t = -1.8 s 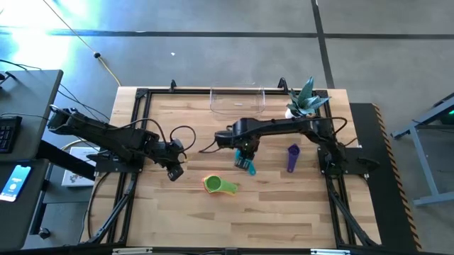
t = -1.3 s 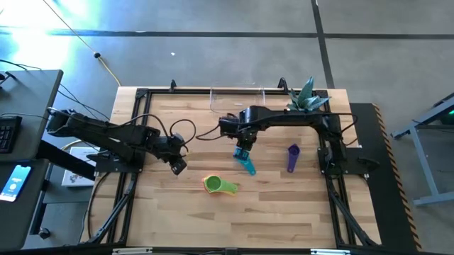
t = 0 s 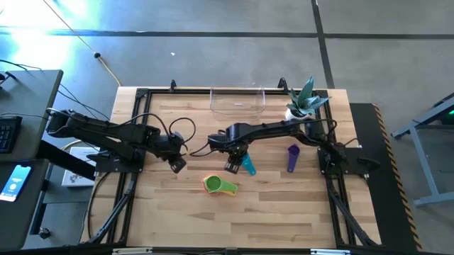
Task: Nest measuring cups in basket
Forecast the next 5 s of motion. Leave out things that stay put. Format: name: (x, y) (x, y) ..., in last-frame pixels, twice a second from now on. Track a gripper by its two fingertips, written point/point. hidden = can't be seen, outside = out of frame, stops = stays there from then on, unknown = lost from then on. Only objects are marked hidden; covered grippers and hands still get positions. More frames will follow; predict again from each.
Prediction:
teal measuring cup: (244, 161) (244, 161) (245, 161) (239, 166) (232, 172) (227, 176) (222, 181) (220, 183) stops
robot's right gripper: (237, 161)/(240, 156) (236, 163)/(238, 158) (238, 163)/(239, 160) (242, 164)/(242, 163) (223, 174)/(223, 174) (214, 186)/(214, 186) (214, 185)/(214, 185) (216, 188)/(216, 186) (217, 187)/(217, 184) (228, 176)/(228, 173) (231, 182)/(232, 179)

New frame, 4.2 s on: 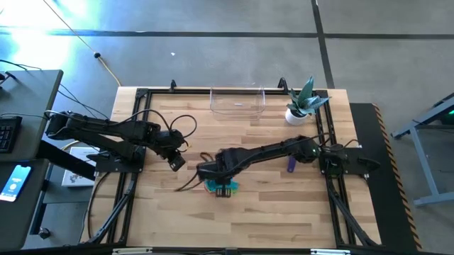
robot's left gripper: (180, 159)/(181, 161) (180, 159)/(181, 161) (180, 159)/(181, 161) (180, 159)/(181, 161) (180, 159)/(181, 161) (183, 158)/(184, 160) (187, 155)/(189, 157) (188, 152)/(189, 153) stops
robot's right gripper: (221, 178)/(221, 175) (230, 177)/(231, 174) (232, 185)/(232, 181) (240, 171)/(241, 168) (250, 155)/(251, 152) (279, 147)/(281, 144) (289, 147)/(292, 146) (289, 153)/(293, 151) (286, 150)/(290, 148) (287, 152)/(291, 150) (288, 153)/(288, 153)

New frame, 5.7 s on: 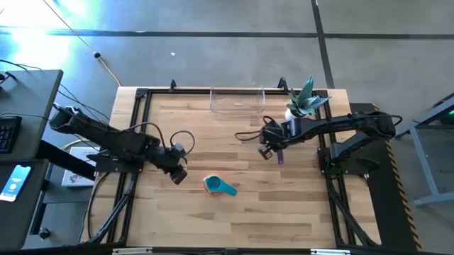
teal measuring cup: (219, 186) (219, 186) (219, 186) (220, 186) (229, 188) (237, 189) stops
purple measuring cup: (279, 149) (267, 146) (264, 154) (265, 154) (267, 155) (265, 157) (252, 167) (242, 181) (241, 185) stops
green measuring cup: (219, 185) (219, 185) (219, 185) (220, 185) (229, 187) (236, 188) stops
yellow measuring cup: (218, 186) (218, 186) (218, 186) (219, 186) (228, 187) (235, 188) stops
red-orange measuring cup: (216, 185) (216, 185) (216, 185) (217, 185) (226, 186) (234, 188) stops
robot's left gripper: (183, 173)/(184, 175) (188, 183)/(189, 185) (197, 184)/(199, 186) (201, 183)/(203, 184) (210, 182)/(212, 183) (219, 186)/(220, 187) (213, 183)/(215, 184) (203, 177)/(205, 178) (203, 173)/(205, 174) stops
robot's right gripper: (272, 145)/(272, 145) (257, 141)/(257, 141) (256, 147)/(256, 147) (257, 148)/(257, 148) (260, 149)/(260, 149) (260, 151)/(260, 151) (245, 167)/(245, 167) (234, 186)/(234, 186) (235, 190)/(235, 190) stops

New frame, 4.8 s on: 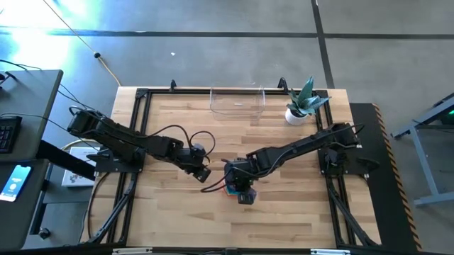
robot's left gripper: (203, 173)/(205, 174) (203, 173)/(205, 174) (203, 174)/(205, 175) (203, 174)/(205, 175) (203, 174)/(205, 175) (203, 174)/(205, 175) (203, 174)/(204, 175) (201, 178)/(202, 180) (196, 173)/(197, 175) (184, 163)/(184, 166) (179, 158)/(178, 160)
robot's right gripper: (235, 190)/(235, 188) (233, 185)/(233, 182) (249, 174)/(250, 171) (248, 180)/(249, 177) (247, 187)/(248, 185) (249, 178)/(250, 175) (249, 186)/(251, 183) stops

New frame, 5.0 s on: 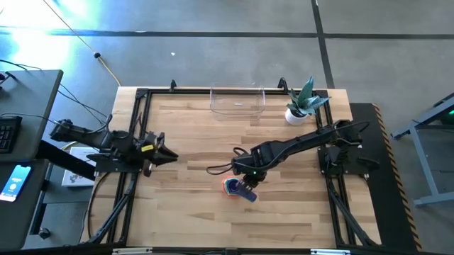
robot's right gripper: (250, 184)/(252, 182) (248, 188)/(250, 186) (238, 184)/(240, 182) (233, 183)/(235, 181) (233, 186)/(236, 183) (234, 188)/(236, 185) (234, 189)/(237, 186) (232, 182)/(234, 179) (234, 176)/(236, 173) (244, 182)/(245, 179) (244, 197)/(247, 185)

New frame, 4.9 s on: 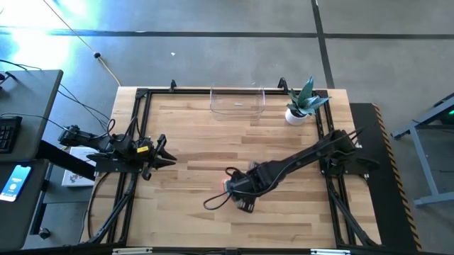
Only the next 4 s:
teal measuring cup: (238, 189) (238, 189) (238, 189) (238, 189) (237, 188) (237, 187) (237, 186) (234, 179) (229, 161)
purple measuring cup: (240, 190) (240, 190) (240, 190) (240, 190) (239, 189) (239, 188) (240, 187) (236, 179) (231, 161)
green measuring cup: (238, 188) (238, 188) (238, 188) (238, 188) (237, 187) (237, 187) (237, 186) (234, 178) (228, 161)
yellow measuring cup: (237, 188) (237, 188) (237, 188) (237, 188) (236, 187) (236, 187) (236, 186) (233, 178) (228, 161)
red-orange measuring cup: (236, 188) (236, 188) (236, 188) (236, 188) (234, 187) (234, 187) (235, 186) (231, 178) (226, 161)
robot's right gripper: (244, 195)/(247, 184) (243, 201)/(247, 186) (240, 199)/(246, 184) (242, 197)/(245, 186) (243, 196)/(245, 190) (243, 196)/(246, 191) (243, 195)/(245, 190) (237, 189)/(241, 185) (230, 176)/(234, 172)

